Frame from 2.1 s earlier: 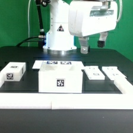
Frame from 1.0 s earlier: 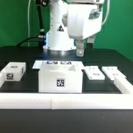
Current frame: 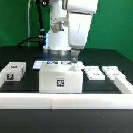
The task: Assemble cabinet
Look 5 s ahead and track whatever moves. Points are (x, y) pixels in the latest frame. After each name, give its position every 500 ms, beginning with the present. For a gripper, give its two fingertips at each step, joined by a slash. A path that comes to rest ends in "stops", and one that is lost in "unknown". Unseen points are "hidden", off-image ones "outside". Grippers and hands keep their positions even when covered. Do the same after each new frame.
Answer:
white cabinet body: (61, 77) (61, 77) (61, 77) (61, 77) (61, 77) (61, 77) (63, 76) (59, 75) (60, 78) (73, 83) (88, 84)
gripper: (74, 61)/(73, 54) (71, 62)/(70, 54) (69, 63)/(69, 55) (68, 66)/(68, 58) (69, 71)/(68, 62) (69, 74)/(68, 66) (69, 71)/(68, 69) (69, 70)/(69, 70) (68, 72)/(68, 72) (80, 77)/(80, 77) (92, 80)/(91, 79)

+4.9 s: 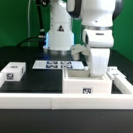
white cabinet body: (86, 84) (95, 85) (101, 86) (105, 85) stops
gripper: (92, 80)/(92, 79) (98, 81)/(98, 80) (105, 81)/(105, 81) (108, 81)/(108, 80) (110, 84)/(106, 77) (110, 86)/(104, 75) (109, 78)/(103, 68) (114, 62)/(109, 56) (113, 63)/(109, 57) (116, 66)/(111, 60) (116, 73)/(111, 66)

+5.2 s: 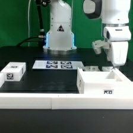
white cabinet door: (114, 73) (114, 73) (114, 72) (114, 71) (106, 63) (103, 64) (103, 64) (103, 65) (103, 65) stops
gripper: (115, 73)/(111, 66) (114, 72)/(111, 68) (113, 71)/(112, 70) (112, 68)/(112, 67) (105, 60)/(105, 60) (102, 61)/(101, 60) (102, 62)/(102, 61) (102, 62)/(102, 61) (101, 61)/(101, 61) stops

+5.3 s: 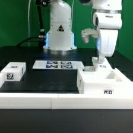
white cabinet door: (102, 65) (102, 64) (102, 63) (103, 63) (103, 63) (103, 65) (104, 65) (105, 68) (110, 72) (113, 76) (113, 77)
gripper: (101, 62)/(101, 61) (99, 61)/(98, 60) (98, 61)/(98, 60) (102, 60)/(101, 59) (102, 60)/(101, 60) (102, 62)/(101, 61) (102, 62)/(102, 62) (105, 65)/(104, 64) (109, 70)/(108, 70) (111, 73)/(110, 73) (112, 75)/(109, 72)

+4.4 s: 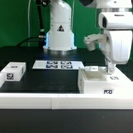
gripper: (110, 73)/(110, 72) (111, 74)/(110, 72) (113, 77)/(108, 70) (112, 71)/(107, 64) (103, 57)/(99, 51) (97, 58)/(94, 53) (96, 61)/(93, 55) (96, 70)/(93, 63) (96, 73)/(93, 66) (94, 71)/(94, 69) (94, 70)/(94, 70)

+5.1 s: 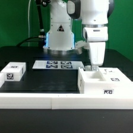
white cabinet door: (95, 72) (90, 65) (87, 63) (89, 63) (89, 63) (90, 64) (90, 64) (90, 65) (90, 65) (89, 65) (89, 65)
gripper: (94, 70)/(94, 70) (92, 63)/(91, 63) (88, 60)/(88, 59) (90, 60)/(90, 60) (90, 61)/(90, 60) (91, 62)/(91, 61) (91, 62)/(91, 61) (91, 62)/(91, 61) (91, 63)/(91, 63) (89, 62)/(89, 62) (88, 62)/(88, 62)

